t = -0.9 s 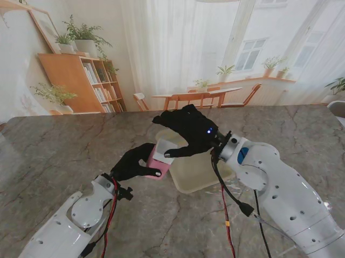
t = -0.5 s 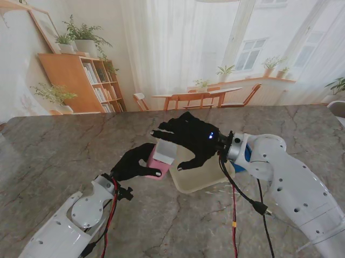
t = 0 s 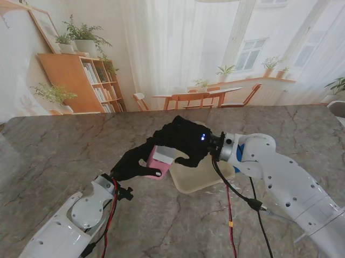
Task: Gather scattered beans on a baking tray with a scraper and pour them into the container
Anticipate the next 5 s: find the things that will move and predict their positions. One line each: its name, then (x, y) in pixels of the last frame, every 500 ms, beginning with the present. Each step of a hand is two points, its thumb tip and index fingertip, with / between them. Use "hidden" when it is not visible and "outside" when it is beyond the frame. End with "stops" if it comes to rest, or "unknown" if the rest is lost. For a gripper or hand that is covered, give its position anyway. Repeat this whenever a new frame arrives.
pink container with white lid: (161, 159) (161, 160) (161, 160) (160, 160) (160, 160) (159, 160) (159, 160) (159, 160) (158, 159) (157, 158) (147, 154)
left robot hand: (160, 174)/(156, 146) (160, 175)/(156, 146) (160, 175)/(155, 146) (160, 175)/(154, 146) (160, 175)/(154, 146) (160, 175)/(154, 146) (160, 175)/(154, 146) (160, 175)/(155, 146) (159, 173)/(153, 145) (157, 172)/(152, 145) (148, 165)/(141, 141)
right robot hand: (176, 161)/(147, 141) (172, 161)/(150, 147) (165, 164)/(149, 143) (160, 165)/(150, 143) (158, 165)/(151, 143) (156, 165)/(151, 143) (155, 163)/(152, 142) (154, 162)/(152, 141) (167, 147)/(171, 121) (179, 131)/(190, 101) (197, 139)/(207, 124)

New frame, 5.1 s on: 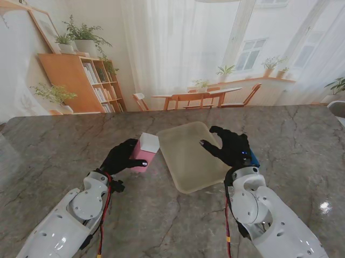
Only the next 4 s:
pink container with white lid: (144, 153) (139, 149) (137, 152) (133, 154) (130, 156) stops
left robot hand: (147, 164)/(138, 141) (142, 158)/(132, 139) (141, 162)/(131, 142) (137, 167)/(125, 146) (129, 170)/(115, 148) (113, 174)/(95, 149) (111, 166)/(98, 144) (115, 161)/(106, 142) (118, 162)/(110, 143)
right robot hand: (201, 142)/(210, 130) (211, 146)/(221, 138) (209, 146)/(218, 139) (208, 146)/(217, 139) (208, 146)/(217, 139) (211, 147)/(219, 140) (216, 153)/(218, 143) (213, 158)/(216, 148) (216, 158)/(219, 147)

